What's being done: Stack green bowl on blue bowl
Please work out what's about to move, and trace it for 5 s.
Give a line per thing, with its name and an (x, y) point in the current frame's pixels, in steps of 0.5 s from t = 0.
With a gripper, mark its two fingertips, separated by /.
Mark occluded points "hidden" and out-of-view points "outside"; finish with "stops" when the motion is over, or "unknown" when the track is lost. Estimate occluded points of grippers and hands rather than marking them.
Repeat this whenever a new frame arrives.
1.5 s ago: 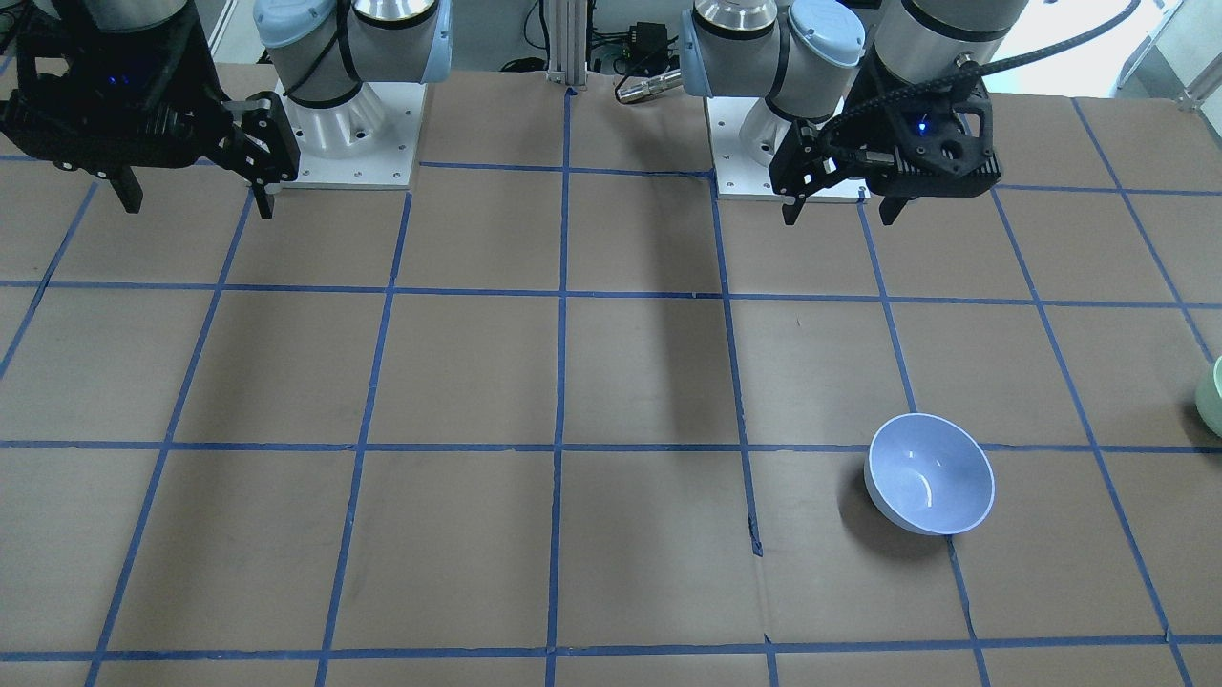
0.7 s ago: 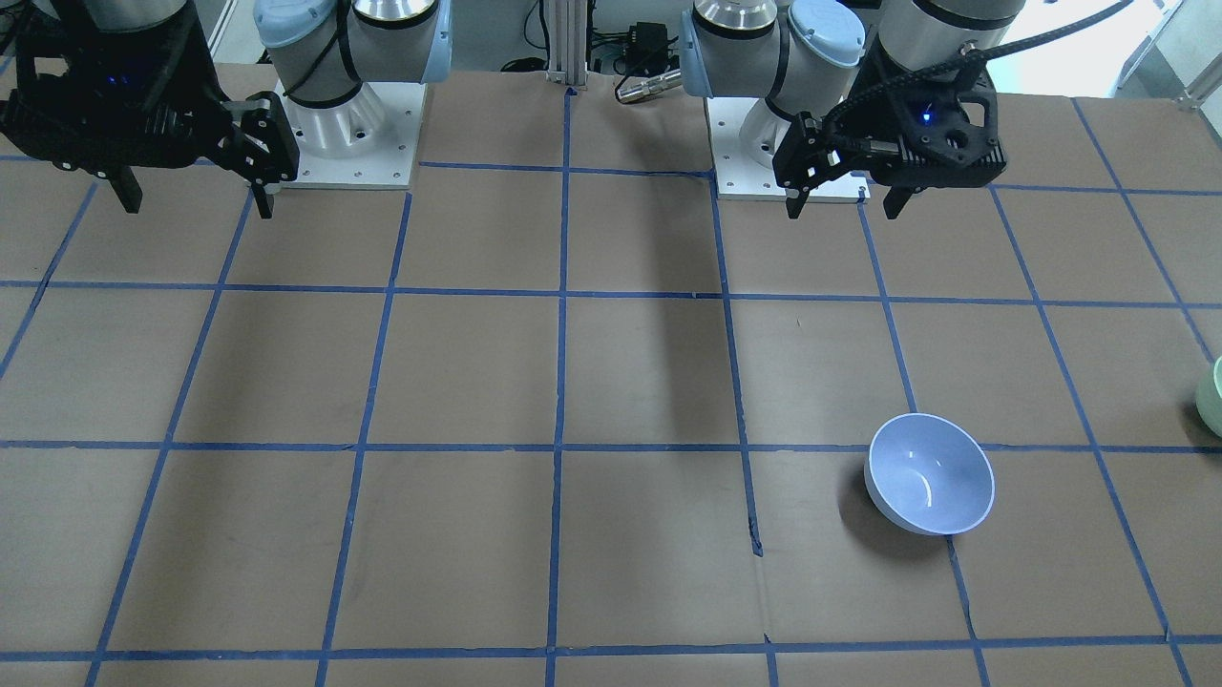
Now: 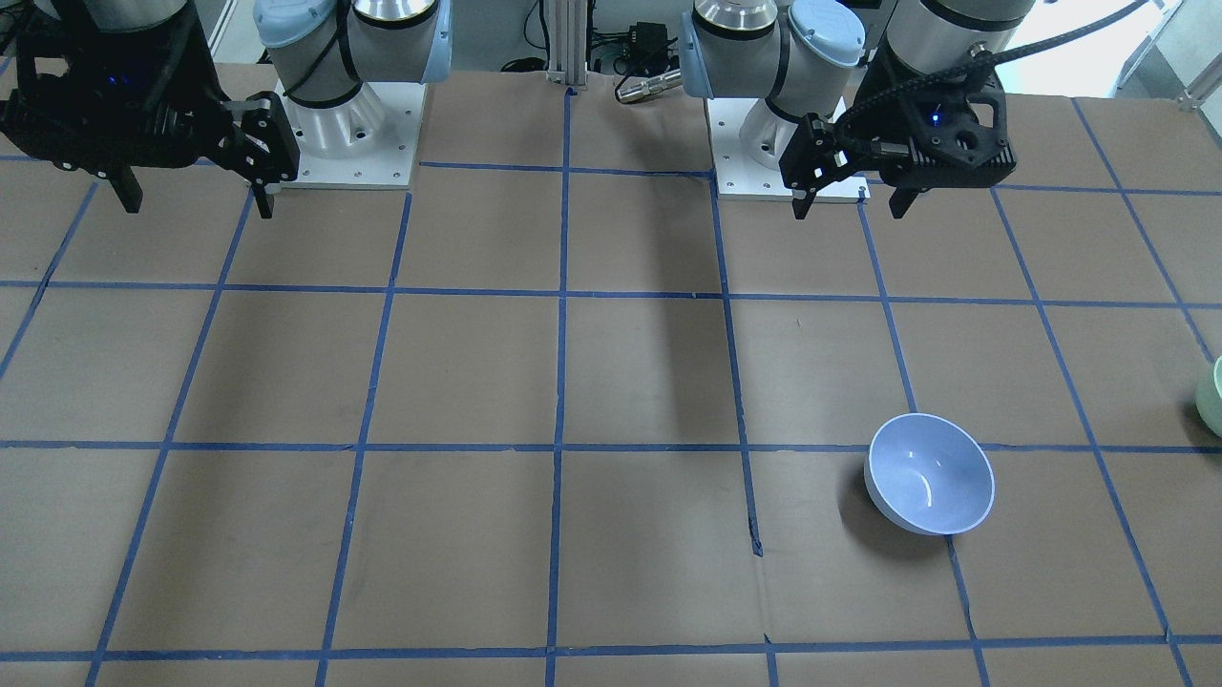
robot's left gripper: (888, 213)/(800, 213) (887, 213)/(799, 214) (891, 213)/(803, 214) (900, 214)/(811, 215) (922, 225)/(832, 218) (1059, 247)/(969, 224) (1143, 275)/(1057, 238) (1193, 303)/(1112, 260) outside/(1185, 263) outside/(1209, 268) outside/(1220, 288)

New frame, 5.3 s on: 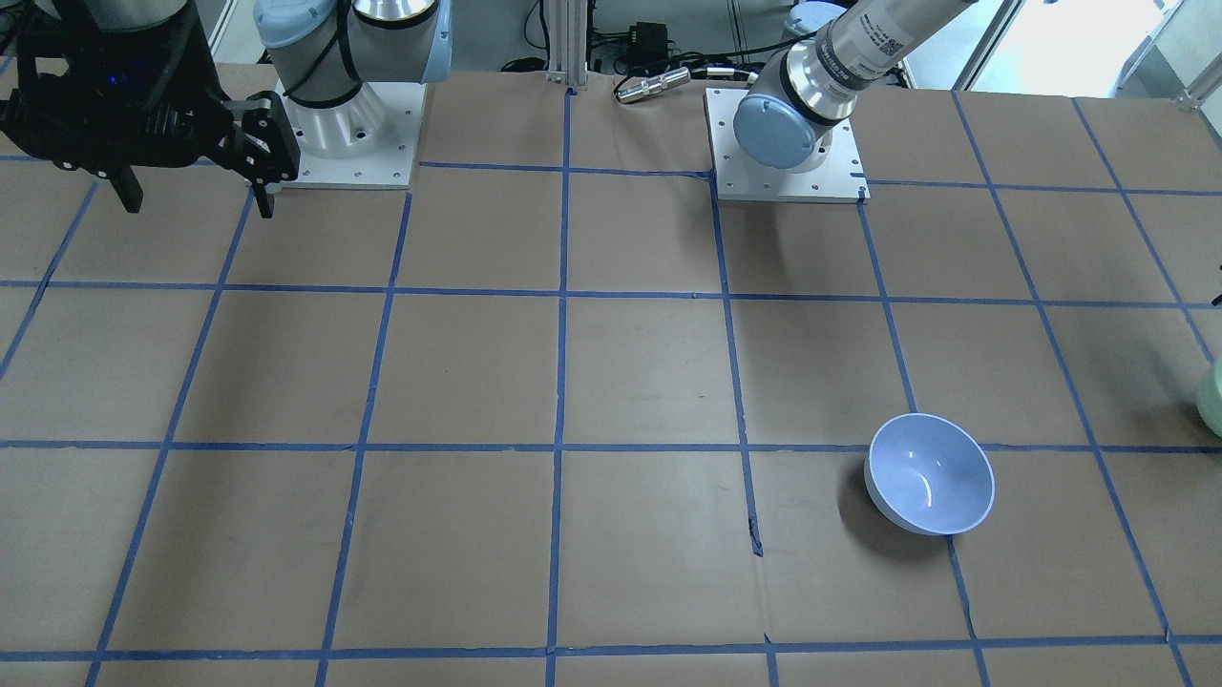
robot's left gripper: outside/(1219, 307) outside/(1217, 322) outside/(1216, 336) outside/(1209, 345) outside/(1205, 348) outside/(1209, 359) outside/(1218, 373) outside/(1219, 372) outside/(1220, 368) outside outside

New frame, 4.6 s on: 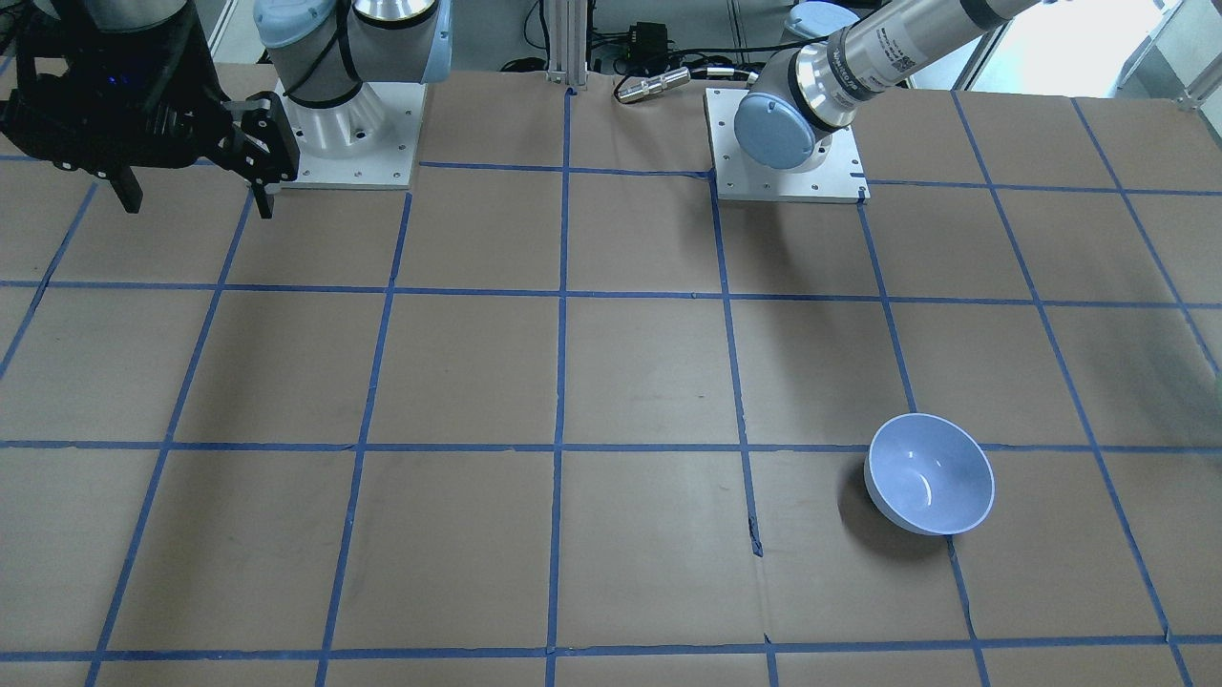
green bowl: hidden hidden hidden (1175, 452) (1107, 458) (1039, 465) (975, 472) (951, 475) (938, 475) stops
robot's left gripper: outside outside (1220, 370)/(1217, 366) (1128, 398)/(1124, 394) (1007, 419)/(1003, 416) (921, 428)/(916, 425) (913, 427)/(910, 424) (906, 422)/(903, 419) (924, 426)/(885, 400) (937, 403)/(860, 364) (936, 308)/(846, 285)

